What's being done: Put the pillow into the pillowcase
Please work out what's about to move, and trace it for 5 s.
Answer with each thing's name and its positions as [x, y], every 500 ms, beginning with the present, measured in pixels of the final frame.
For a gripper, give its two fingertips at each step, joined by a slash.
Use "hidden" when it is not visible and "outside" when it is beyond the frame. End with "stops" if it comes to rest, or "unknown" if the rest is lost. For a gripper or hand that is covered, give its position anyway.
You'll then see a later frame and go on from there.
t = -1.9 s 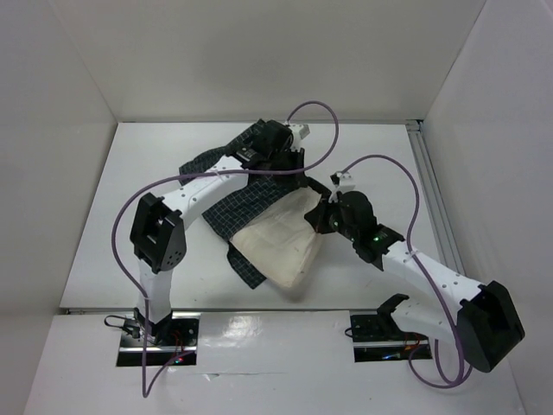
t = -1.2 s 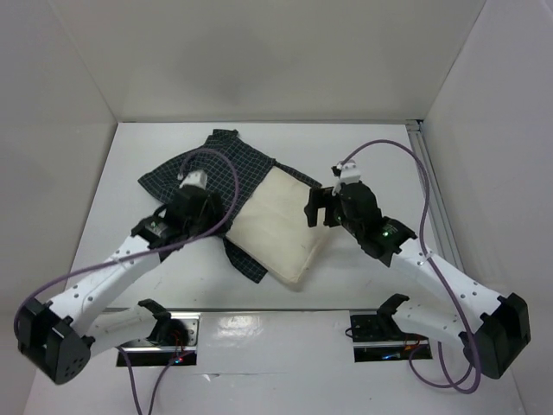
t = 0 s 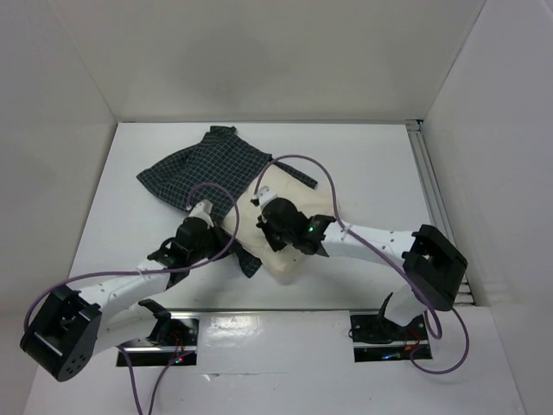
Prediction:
cream pillow: [274, 215] [248, 174] [258, 194] [247, 228] [246, 230] [246, 230] [245, 227] [257, 205] [264, 209] [268, 214] [268, 214]
dark checked pillowcase: [219, 182] [199, 189] [185, 236] [172, 242] [170, 242] [169, 241] [172, 237] [228, 166] [236, 172] [235, 183] [235, 183]
robot's left gripper: [239, 244]/[239, 244] [265, 189]/[265, 189] [260, 217]/[272, 217] [230, 171]/[248, 168] [199, 179]/[218, 177] [204, 187]/[208, 186] [217, 184]/[217, 184] [277, 161]/[277, 161] [298, 185]/[298, 185] [274, 184]/[294, 187] [262, 179]/[280, 185]
robot's right gripper: [269, 237]/[269, 237] [263, 153]/[263, 153] [264, 201]/[264, 201] [251, 251]/[274, 239] [296, 199]/[323, 201] [280, 230]/[300, 232] [278, 231]/[278, 231] [270, 210]/[270, 210] [287, 228]/[287, 228] [294, 231]/[294, 231] [294, 232]/[294, 232]

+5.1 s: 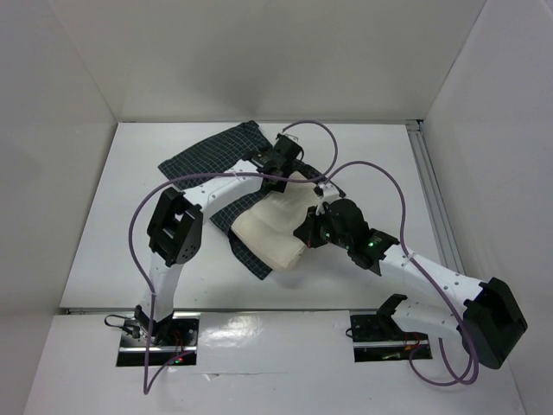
cream pillow: [268, 214] [266, 213] [274, 209] [276, 203] [272, 196] [271, 194] [279, 208] [284, 206] [266, 176] [264, 188] [271, 212]
dark checked pillowcase: [235, 183] [243, 179] [264, 178] [271, 176] [267, 174] [263, 170] [257, 171] [257, 171] [245, 163] [223, 169] [232, 187]
robot's left gripper: [265, 182]/[276, 185] [286, 187]/[286, 187] [297, 174]/[297, 174] [230, 191]/[245, 190] [228, 247]/[246, 243] [242, 240]/[242, 240] [239, 242]/[239, 242] [239, 243]/[239, 243] [249, 218]/[249, 218] [250, 228]/[250, 228] [230, 184]/[239, 189]
robot's right gripper: [295, 232]/[295, 232] [291, 231]/[291, 231] [287, 210]/[287, 210] [293, 225]/[293, 225] [284, 209]/[284, 209] [277, 220]/[293, 217] [260, 223]/[283, 211] [259, 228]/[261, 227] [247, 172]/[247, 172] [247, 189]/[247, 189] [262, 225]/[262, 225]

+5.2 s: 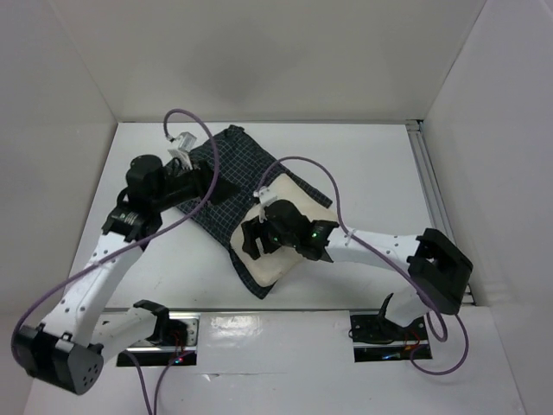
cream pillow: [274, 223] [276, 223] [249, 235] [212, 245] [212, 244] [216, 231] [229, 207] [242, 207] [249, 217] [254, 213] [281, 203]
dark checked pillowcase: [239, 195] [237, 195] [223, 194] [215, 200] [215, 200] [218, 190] [262, 180] [294, 175] [296, 175] [297, 174] [331, 178]
robot's left gripper: [230, 185]/[240, 187] [232, 198]/[245, 195] [236, 209]/[251, 209] [225, 227]/[249, 228] [229, 237]/[254, 239] [235, 229]/[235, 229] [237, 185]/[237, 185] [244, 203]/[259, 202] [247, 210]/[272, 218] [266, 218]/[266, 218] [291, 196]/[291, 196]
robot's right gripper: [243, 246]/[263, 234] [300, 169]/[326, 171] [280, 223]/[280, 223] [275, 211]/[293, 210] [271, 231]/[286, 229] [270, 225]/[270, 225] [268, 216]/[268, 216] [288, 234]/[288, 234] [294, 234]/[294, 234] [299, 233]/[299, 233] [306, 227]/[306, 227]

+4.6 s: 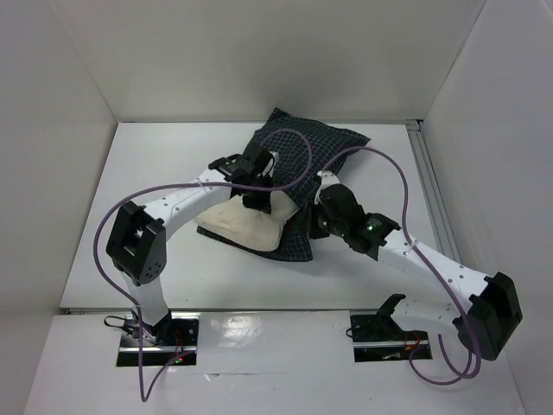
cream pillow: [255, 212] [288, 201] [298, 209] [303, 205] [311, 201] [319, 201] [323, 201] [328, 203] [329, 205] [332, 204] [331, 200]
dark checked pillowcase: [297, 174] [340, 179] [343, 185] [342, 187] [342, 188] [343, 192] [342, 194] [342, 195] [344, 197] [345, 198] [341, 202]
robot's left gripper: [269, 210]/[269, 210] [296, 205]/[296, 205] [282, 192]/[299, 192] [211, 209]/[226, 202] [211, 219]/[224, 212] [236, 230]/[254, 224] [238, 208]/[255, 206] [246, 206]/[263, 208] [264, 214]/[266, 215] [266, 215]/[266, 215] [258, 213]/[258, 213]
robot's right gripper: [299, 226]/[299, 226] [315, 242]/[315, 242] [310, 232]/[335, 230] [255, 214]/[281, 203] [269, 203]/[269, 203] [292, 192]/[292, 192] [296, 197]/[296, 197] [300, 200]/[300, 200] [303, 202]/[303, 202] [308, 200]/[308, 200] [310, 194]/[310, 194]

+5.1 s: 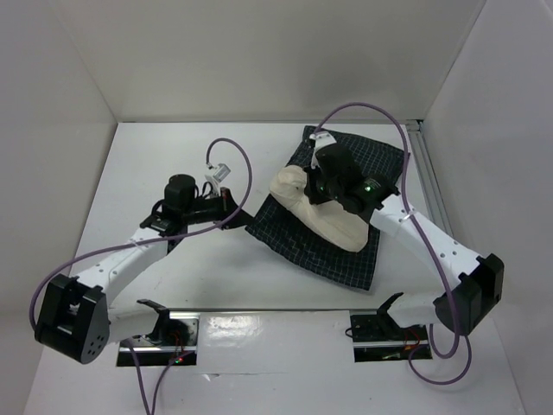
cream pillow: [330, 199] [299, 153] [275, 208] [266, 207] [266, 207] [266, 207] [266, 204] [272, 204] stops
dark checked pillowcase: [340, 203] [294, 179] [261, 183] [258, 188] [259, 188] [260, 188] [260, 193] [240, 197] [233, 198] stops
robot's left gripper: [254, 220]/[254, 220] [247, 204]/[247, 204] [235, 244]/[235, 244] [216, 217]/[231, 223] [224, 203]/[242, 203] [214, 179]/[235, 171] [226, 190]/[226, 190] [213, 176]/[228, 174] [258, 180]/[276, 182] [266, 172]/[283, 174] [278, 170]/[278, 170]
robot's right gripper: [308, 190]/[308, 190] [298, 135]/[298, 135] [275, 223]/[275, 223] [258, 224]/[280, 214] [313, 226]/[334, 230] [292, 228]/[310, 239] [311, 208]/[311, 208] [307, 189]/[330, 196] [318, 193]/[342, 201] [310, 199]/[331, 208] [309, 202]/[310, 202]

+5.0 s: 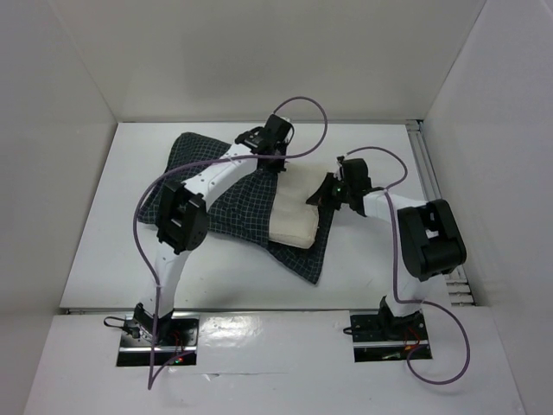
cream pillow: [273, 201] [276, 188] [266, 191] [271, 190] [270, 201] [261, 218] [239, 235] [230, 244] [228, 237] [220, 207] [213, 207]
dark checked pillowcase: [233, 196] [247, 178] [250, 176] [251, 176] [226, 195] [224, 231] [204, 248] [193, 255] [192, 253] [189, 242] [186, 239]
robot's left gripper: [278, 170]/[278, 170] [300, 166]/[300, 166] [300, 165]/[300, 165] [297, 170]/[297, 170] [302, 187]/[302, 187] [285, 167]/[285, 167] [268, 165]/[283, 165] [255, 210]/[284, 213] [255, 232]/[263, 233] [235, 180]/[235, 180] [230, 186]/[230, 186]
robot's right gripper: [309, 202]/[310, 202] [298, 189]/[298, 189] [293, 199]/[293, 199] [297, 198]/[297, 198] [292, 200]/[292, 200] [284, 203]/[284, 203] [262, 217]/[271, 219] [314, 193]/[337, 199] [320, 210]/[343, 216] [292, 208]/[312, 208] [237, 208]/[252, 203]

